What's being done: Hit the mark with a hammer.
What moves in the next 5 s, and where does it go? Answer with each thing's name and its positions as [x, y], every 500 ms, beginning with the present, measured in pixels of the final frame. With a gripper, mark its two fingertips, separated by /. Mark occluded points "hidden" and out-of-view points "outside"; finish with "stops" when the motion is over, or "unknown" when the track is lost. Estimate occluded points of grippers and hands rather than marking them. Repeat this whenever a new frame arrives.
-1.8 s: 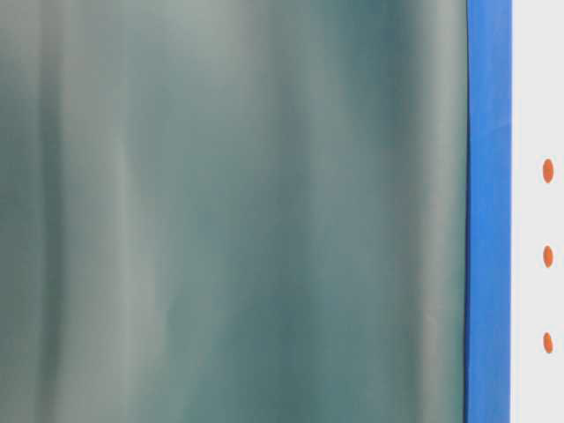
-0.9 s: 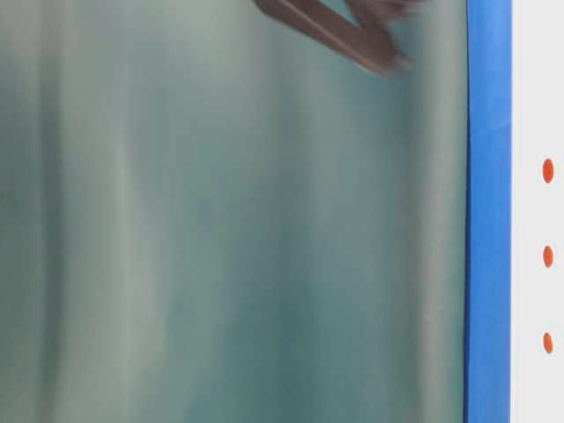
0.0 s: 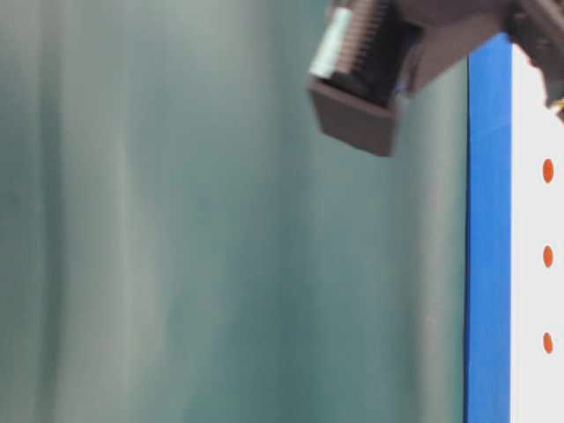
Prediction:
wooden mallet: hidden hidden hidden [522, 308] [435, 288] [380, 278] [358, 278] [331, 278] [304, 278] [301, 278] [298, 278]
robot's right gripper: outside outside outside [501, 187]/[496, 194] [434, 223]/[433, 224] [385, 232]/[384, 229] [355, 239]/[349, 238] [330, 246]/[317, 247] [313, 250]/[300, 251] stops

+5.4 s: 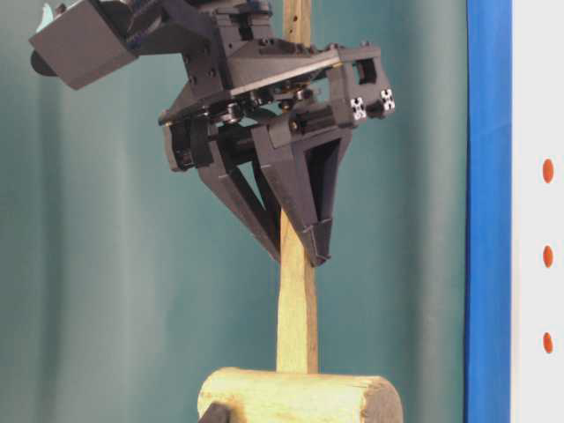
wooden mallet: [298, 278] [299, 278] [313, 280] [347, 283] [383, 289] [378, 288] [372, 287] [365, 286] [369, 288] [389, 283] [408, 242]
robot's left gripper: [249, 402]/outside [257, 380]/[198, 391] [261, 384]/[219, 391] [263, 385]/[226, 392] [250, 384]/[239, 401] [245, 382]/[233, 399] [234, 382]/[220, 401] [232, 381]/[217, 400] [236, 378]/[213, 408] [237, 408]/outside outside
robot's right gripper: [308, 251]/[295, 251] [307, 251]/[294, 251] [318, 250]/[305, 251] [366, 237]/[299, 240] [339, 227]/[300, 225] [441, 255]/[393, 246] [424, 255]/[404, 250] [420, 253]/[414, 252] [419, 252]/[415, 251] [409, 218]/[406, 217] [436, 177]/[433, 176]

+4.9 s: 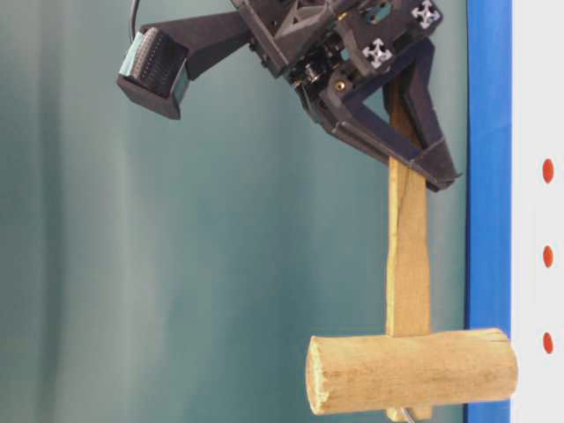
wooden mallet: [408, 242] [399, 239] [405, 236] [441, 242] [440, 225] [384, 158] [374, 133] [365, 108] [390, 90] [473, 84] [414, 90]
robot's right gripper: [436, 177]/[433, 176] [423, 179]/[421, 178] [410, 186]/[408, 185] [499, 182]/[496, 181] [453, 178]/[451, 176] [414, 107]/[413, 106] [511, 89]/[508, 88] [441, 64]/[439, 64] outside outside [415, 4]/[414, 5]

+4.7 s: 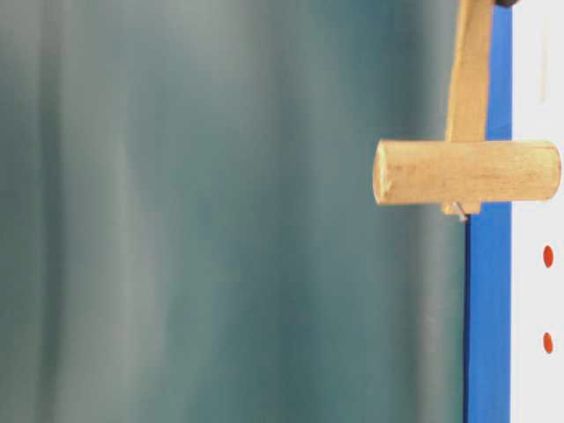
wooden mallet: [470, 86] [379, 93] [380, 156] [375, 237] [371, 273] [371, 273] [370, 274] [370, 274] [371, 275] [407, 291] [404, 300]
robot's left gripper: outside outside outside outside outside outside [272, 372]/[267, 404] [281, 360]/[278, 380] [284, 365]/[284, 380] [299, 372]/[296, 386] [335, 381]/[298, 373]
robot's right gripper: outside [413, 0]/[412, 1] [406, 59]/[405, 59] [409, 198]/[409, 197] [401, 228]/[400, 226] [401, 228]/[400, 226] [401, 228]/[400, 226] [400, 228]/[400, 226] [399, 228]/[399, 227] [395, 244]/[388, 220] [391, 238]/[372, 225]

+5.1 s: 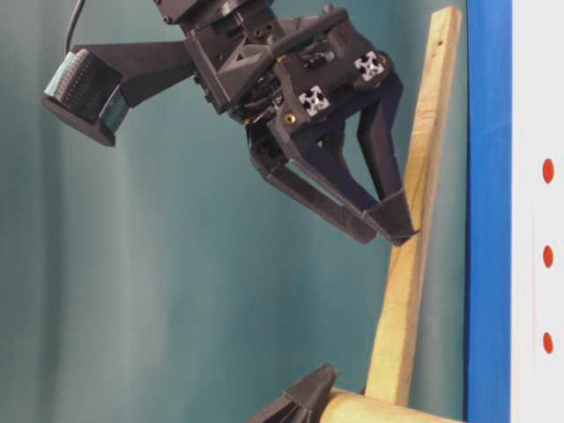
wooden mallet: [400, 301] [404, 303] [404, 303] [405, 300] [408, 297] [425, 246] [411, 219] [452, 247] [524, 280] hidden hidden
robot's left gripper: [339, 383]/[295, 371] [349, 396]/[293, 381] [347, 395]/[291, 379] [345, 394]/[287, 378] [357, 400]/[251, 372] outside outside outside outside outside outside
robot's right gripper: [390, 238]/[367, 227] [419, 242]/[379, 234] [447, 237]/[437, 236] [451, 235]/[443, 235] [455, 233]/[447, 233] [436, 155]/[430, 157] [420, 117]/[415, 119] [461, 112]/[456, 116] [557, 148]/[548, 151] outside outside

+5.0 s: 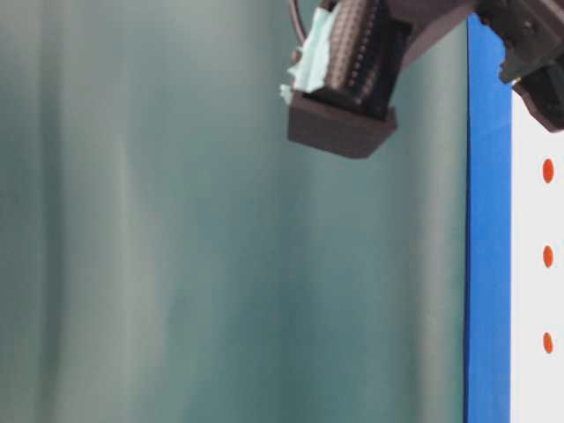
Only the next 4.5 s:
robot's right gripper: outside outside outside outside [516, 128]/[472, 158] [383, 149]/[377, 146] [310, 33]/[318, 52] outside outside outside

